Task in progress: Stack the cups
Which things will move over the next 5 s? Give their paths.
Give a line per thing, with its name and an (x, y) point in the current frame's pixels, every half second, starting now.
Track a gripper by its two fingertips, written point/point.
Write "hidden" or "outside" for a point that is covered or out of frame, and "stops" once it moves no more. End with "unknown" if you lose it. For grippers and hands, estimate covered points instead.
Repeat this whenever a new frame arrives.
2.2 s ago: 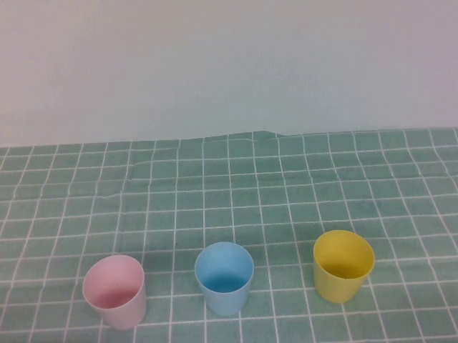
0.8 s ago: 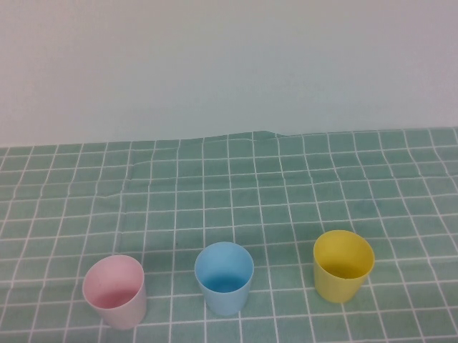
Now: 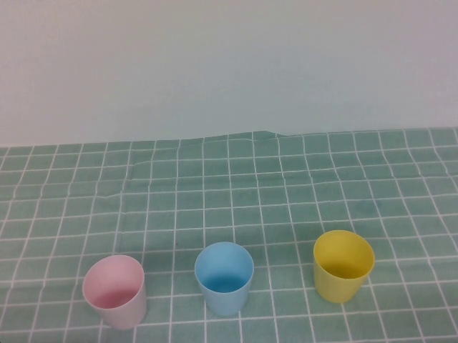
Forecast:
pink cup: (115, 292) (115, 292) (115, 292) (115, 292) (115, 292) (115, 292) (115, 292) (115, 292) (115, 292) (115, 292) (144, 225)
robot's left gripper: outside outside outside outside outside outside (3, 260)/(5, 259) (39, 254)/(74, 249) (66, 267)/(100, 267) (79, 283)/(101, 283) (89, 226)/(90, 226)

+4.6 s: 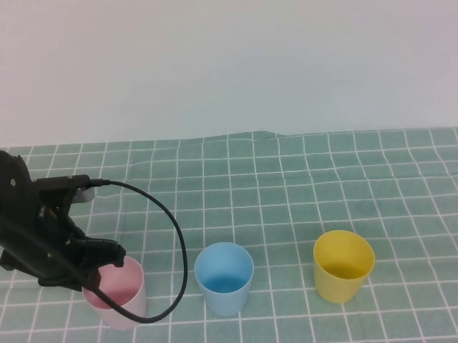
pink cup: (115, 292) (152, 209) (195, 233) (219, 255) (225, 271) stops
yellow cup: (343, 266) (343, 266) (343, 266) (343, 266) (343, 266) (343, 266) (343, 266) (343, 266) (325, 225) (269, 219) (234, 240)
robot's left gripper: (86, 284)/(96, 283) (121, 204)/(122, 204) (191, 216)/(192, 216) (192, 238)/(194, 238) (181, 221)/(193, 225) (84, 190)/(84, 190) (28, 236)/(29, 236) (26, 220)/(26, 220) (30, 212)/(30, 212) (30, 212)/(30, 212) outside
robot's right gripper: outside outside outside outside outside outside (366, 228)/(381, 215) (351, 248)/(366, 236) (361, 219)/(362, 217) (254, 192)/(255, 191) (246, 210)/(247, 209)

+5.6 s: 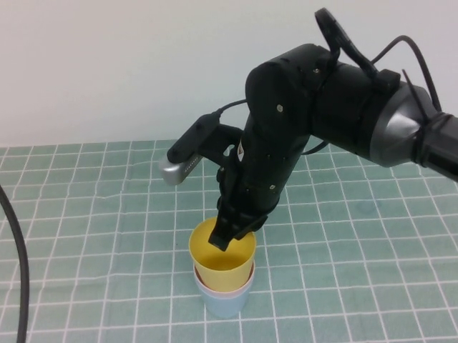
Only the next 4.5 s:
yellow cup: (223, 257) (219, 266) stops
robot's right gripper: (233, 232)/(234, 230) (233, 232)/(238, 224) (279, 102)/(280, 101) (346, 71)/(346, 70) outside outside outside outside outside outside

